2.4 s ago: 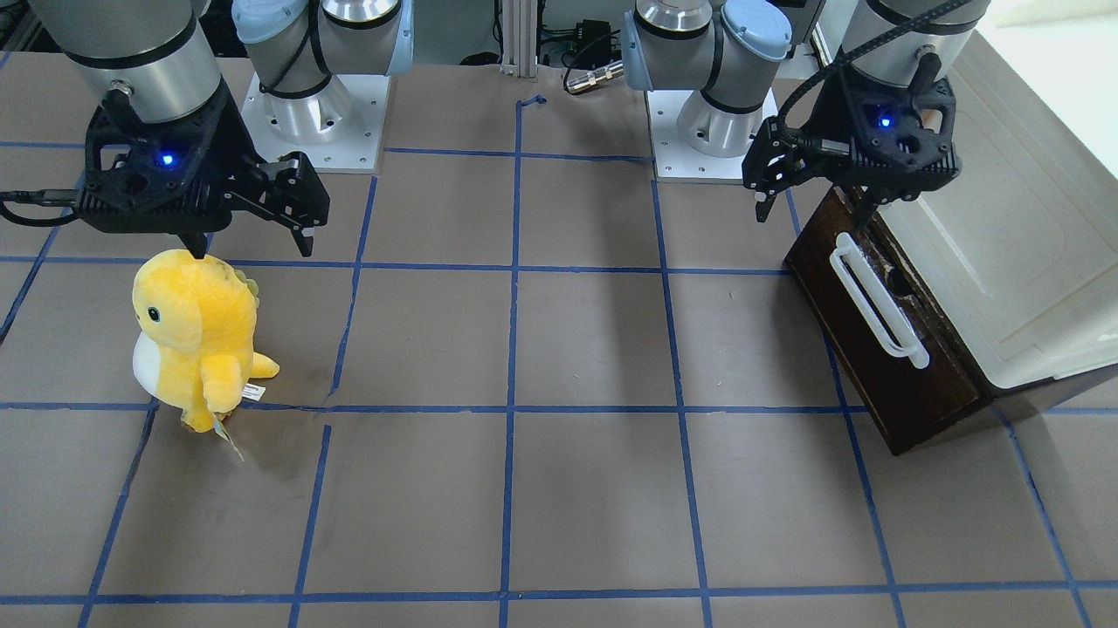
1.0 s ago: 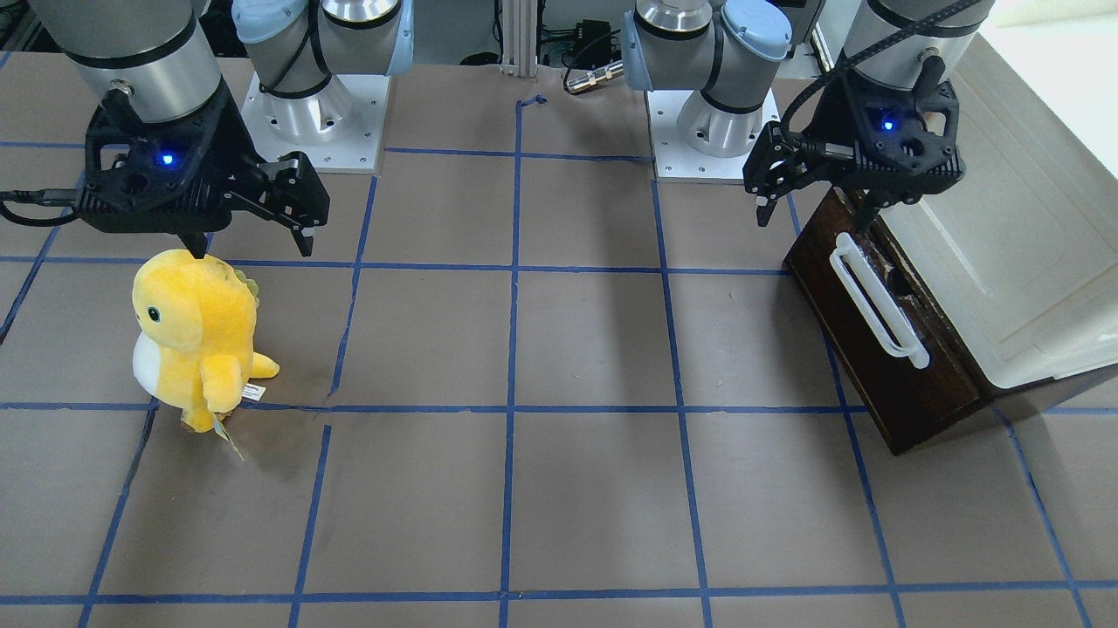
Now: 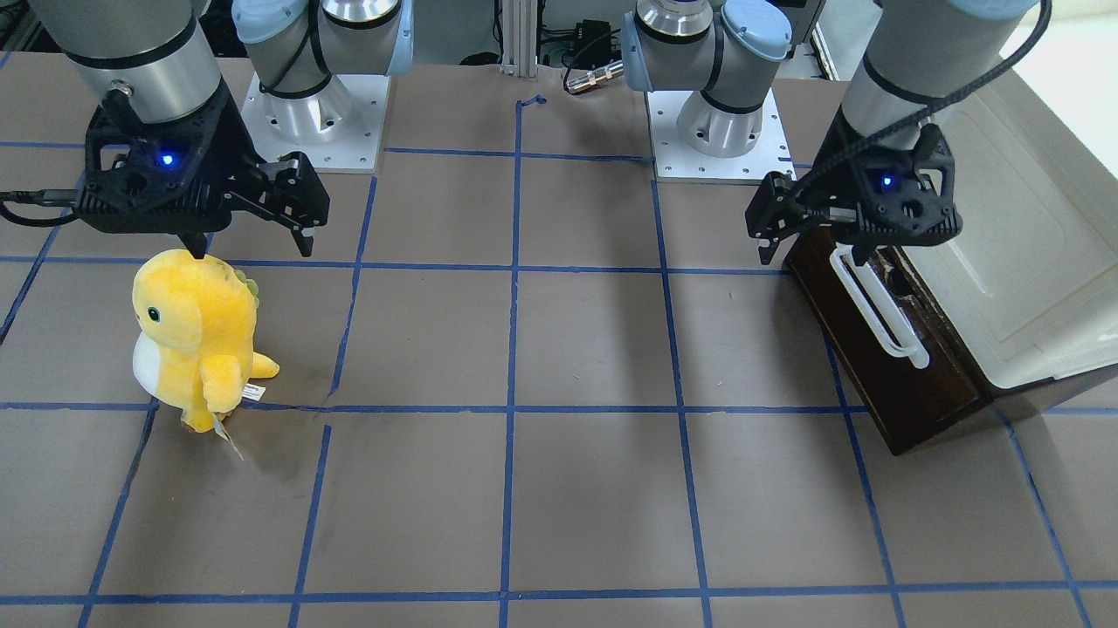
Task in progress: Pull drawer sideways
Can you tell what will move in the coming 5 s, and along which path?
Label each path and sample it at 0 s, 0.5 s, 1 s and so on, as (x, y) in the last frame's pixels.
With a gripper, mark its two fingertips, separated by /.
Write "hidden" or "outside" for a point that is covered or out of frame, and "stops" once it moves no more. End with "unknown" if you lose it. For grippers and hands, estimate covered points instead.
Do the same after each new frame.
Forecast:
robot's left gripper: (849, 264)/(766, 266) (868, 287)/(789, 307) (870, 312)/(800, 340) (889, 323)/(828, 348) (890, 319)/(835, 343) (884, 317)/(837, 338) (881, 313)/(838, 334) (881, 308)/(843, 326) (874, 313)/(856, 322) stops

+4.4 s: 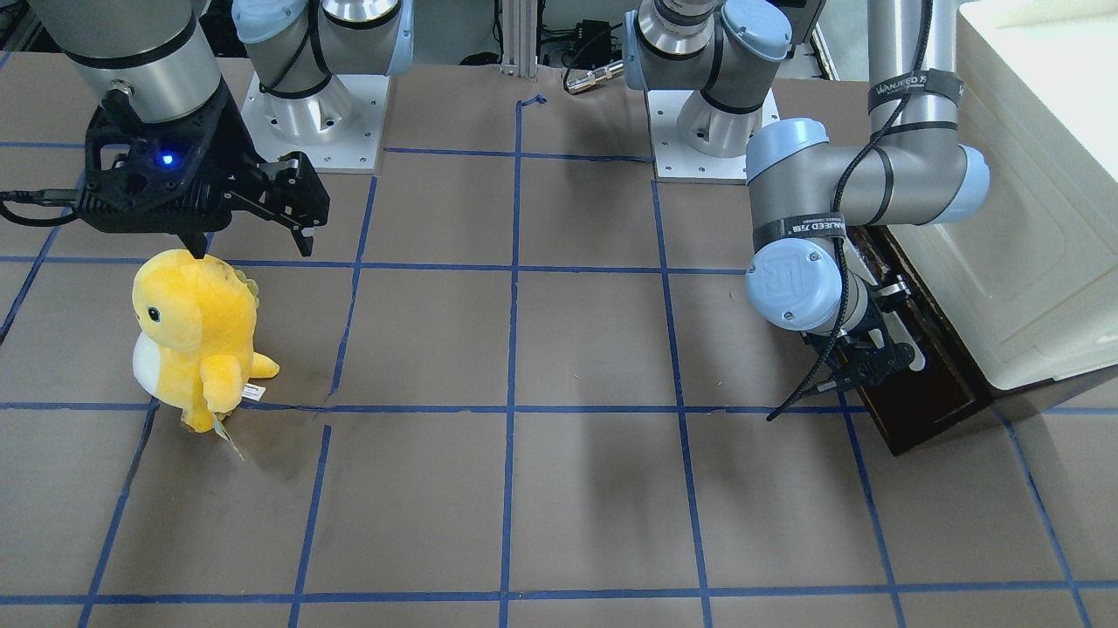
brown drawer with white handle: (936, 309) (936, 309) (934, 310) (931, 310) (928, 311) (924, 312) (922, 312) (919, 313) (915, 314) stops
robot's left gripper: (874, 314)/(863, 319) (875, 313)/(864, 319) (873, 315)/(861, 321) (869, 316)/(858, 322) (862, 319)/(850, 325) (860, 318)/(849, 324) (862, 312)/(850, 317) (857, 315)/(846, 320) (854, 317)/(843, 322) (848, 320)/(837, 325) (838, 323)/(827, 328)

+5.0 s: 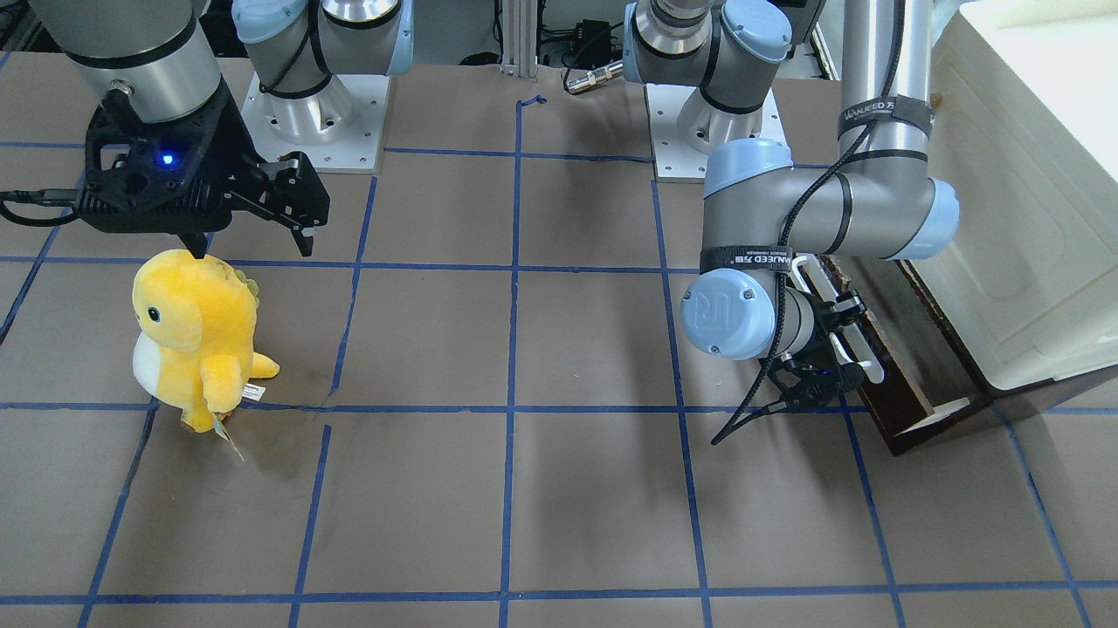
robot's left gripper: (838, 323)/(827, 328) (833, 326)/(822, 332) (831, 326)/(820, 332) (835, 322)/(824, 328) (833, 321)/(822, 326) (832, 323)/(822, 328) (837, 323)/(826, 330) (823, 326)/(813, 332) (819, 329)/(809, 335) (815, 332)/(805, 338) (810, 336)/(800, 342)

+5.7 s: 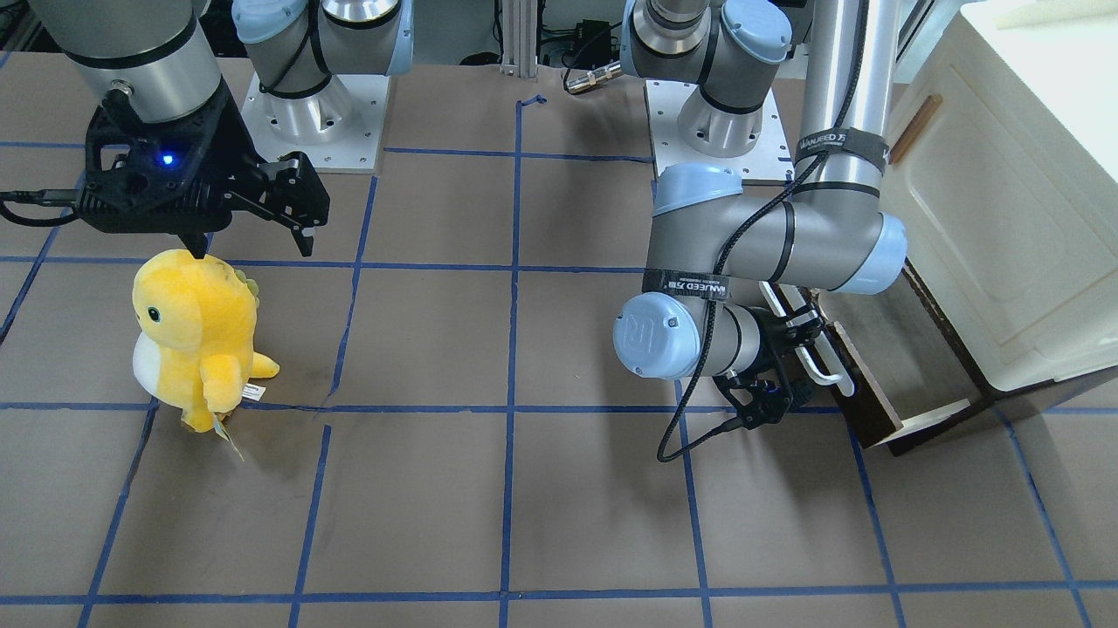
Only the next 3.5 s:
robot's left gripper: (810, 336)/(800, 342) (808, 341)/(798, 347) (806, 342)/(796, 348) (813, 336)/(784, 353) (807, 321)/(743, 358) (812, 293)/(729, 322) (840, 260)/(749, 276) (862, 247)/(773, 245)

